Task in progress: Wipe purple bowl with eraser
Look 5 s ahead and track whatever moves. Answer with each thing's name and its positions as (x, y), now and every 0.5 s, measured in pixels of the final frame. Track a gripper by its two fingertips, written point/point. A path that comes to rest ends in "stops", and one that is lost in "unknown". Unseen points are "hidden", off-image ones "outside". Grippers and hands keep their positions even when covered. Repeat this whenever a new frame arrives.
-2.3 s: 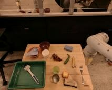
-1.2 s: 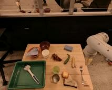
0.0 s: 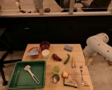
robot's right gripper: (86, 65)/(83, 52) (87, 74)/(85, 60) (86, 79)/(86, 64) (84, 80)/(86, 66) (85, 78)/(86, 65) (82, 82)/(82, 68) (81, 87)/(81, 72) (78, 89)/(80, 75) outside/(78, 76) outside/(76, 77) outside/(74, 78)

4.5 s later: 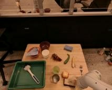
whiteboard eraser: (71, 83) (71, 83) (74, 82) (80, 82) (81, 80) (76, 74) (72, 72) (71, 71) (68, 68) (62, 64) (56, 60)
robot's right gripper: outside/(76, 77) outside/(74, 78) (75, 85)/(75, 82) (84, 83)/(84, 82) (86, 81)/(86, 80) (81, 76)/(81, 75) (76, 72)/(76, 71) (76, 72)/(76, 71) (73, 69)/(73, 68) (66, 64)/(66, 63) (60, 60)/(60, 59)

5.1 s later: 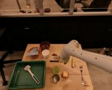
whiteboard eraser: (55, 59) (52, 54) (51, 53) (51, 51) (50, 49) (48, 48) (47, 46) (45, 44) (44, 45) stops
robot's right gripper: (59, 59)/(59, 59) (56, 55)/(56, 55) (56, 55)/(56, 54) (56, 54)/(56, 54) (54, 50)/(54, 50) (52, 47)/(52, 47) (50, 46)/(50, 45) (49, 45)/(49, 44) (48, 45)/(48, 45) stops

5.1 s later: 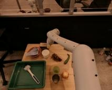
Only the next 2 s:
whiteboard eraser: (44, 45) (45, 45) (44, 43) (44, 43) (44, 42)
robot's right gripper: (48, 46)/(48, 45) (49, 46)/(49, 45) (48, 44)/(48, 44) (48, 44)/(48, 43) (49, 43)/(49, 43)

